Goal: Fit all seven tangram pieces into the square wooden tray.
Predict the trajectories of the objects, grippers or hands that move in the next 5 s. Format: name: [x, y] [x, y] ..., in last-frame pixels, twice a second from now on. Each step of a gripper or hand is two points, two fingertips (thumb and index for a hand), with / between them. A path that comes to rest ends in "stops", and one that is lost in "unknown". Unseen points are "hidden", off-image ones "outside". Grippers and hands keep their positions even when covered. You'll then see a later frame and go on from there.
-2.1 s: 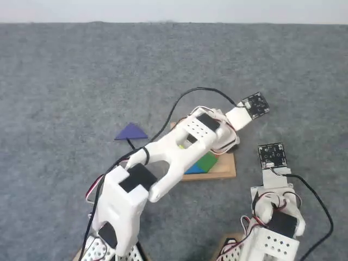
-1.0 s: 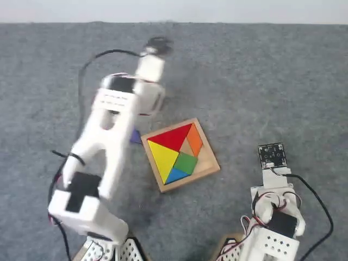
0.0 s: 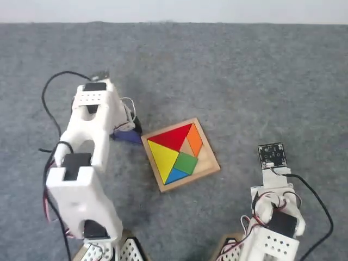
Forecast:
purple triangle piece: [128, 136] [129, 135] [129, 132] [117, 117] [110, 119] [110, 119] [110, 119] [110, 117] [111, 116] [113, 116] [115, 116]
left gripper: [120, 139]/[139, 135] [120, 144]/[140, 135] [119, 140]/[139, 132] [111, 126]/[122, 126] [103, 128]/[111, 133] [105, 117]/[118, 116] [104, 119]/[123, 112] [103, 119]/[121, 107] [103, 118]/[123, 110] [104, 118]/[124, 112] [106, 118]/[126, 115]

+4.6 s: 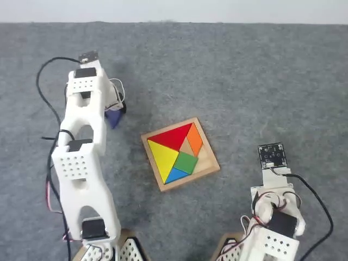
purple triangle piece: [113, 116] [115, 116] [117, 116] [118, 115] [119, 113] [117, 108] [114, 106] [111, 104] [113, 106] [111, 109] [110, 111]
left gripper: [104, 118]/[125, 113] [106, 119]/[126, 115] [109, 119]/[127, 118] [110, 119]/[129, 116] [112, 116]/[133, 109] [111, 114]/[129, 113] [106, 103]/[122, 100] [104, 96]/[118, 90] [109, 106]/[125, 103] [108, 108]/[125, 111] [104, 103]/[119, 101]

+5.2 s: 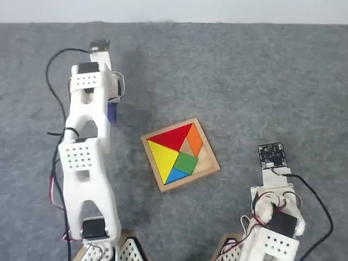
purple triangle piece: [110, 111] [105, 125] [105, 141] [106, 153] [106, 154] [110, 148] [110, 143] stops
left gripper: [103, 104]/[119, 100] [102, 119]/[120, 121] [100, 134]/[122, 137] [98, 146]/[125, 151] [99, 150]/[126, 154] [101, 153]/[121, 156] [98, 141]/[121, 141] [98, 140]/[121, 132] [100, 143]/[121, 128] [99, 144]/[120, 131] [99, 144]/[121, 133]

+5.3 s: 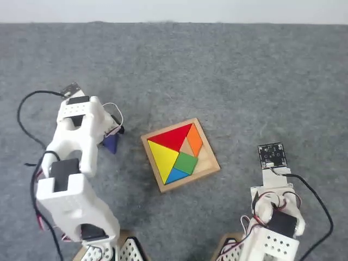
left gripper: [100, 145]/[123, 133] [100, 141]/[119, 132] [101, 143]/[121, 132] [102, 144]/[123, 132] [103, 146]/[125, 133] [99, 146]/[120, 130] [97, 145]/[115, 130] [92, 140]/[101, 134] [95, 141]/[109, 130] [97, 142]/[117, 127] [96, 141]/[116, 125]

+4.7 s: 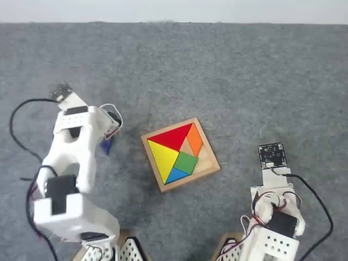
purple triangle piece: [105, 142] [103, 144] [99, 146] [98, 148] [92, 151] [80, 153] [74, 148] [85, 130] [125, 89] [164, 49] [180, 33]
left gripper: [98, 142]/[120, 125] [94, 144]/[114, 129] [91, 149]/[110, 138] [90, 150]/[107, 141] [84, 153]/[101, 144] [73, 154]/[90, 146] [67, 149]/[85, 144] [74, 143]/[93, 142] [106, 135]/[123, 135] [138, 127]/[152, 129] [140, 117]/[152, 120]

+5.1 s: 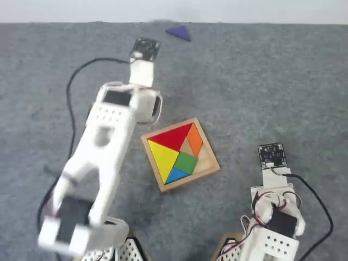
purple triangle piece: [180, 33] [180, 33] [180, 33] [180, 33] [180, 33] [180, 33] [180, 33] [180, 33] [178, 37] [203, 109] [218, 144]
left gripper: [136, 115]/[148, 118] [137, 120]/[142, 121] [132, 123]/[136, 122] [125, 120]/[128, 120] [127, 149]/[131, 150] [125, 162]/[130, 163] stops
human hand: outside outside outside outside outside outside outside outside [178, 49]/[167, 37] [206, 106]/[200, 96] outside

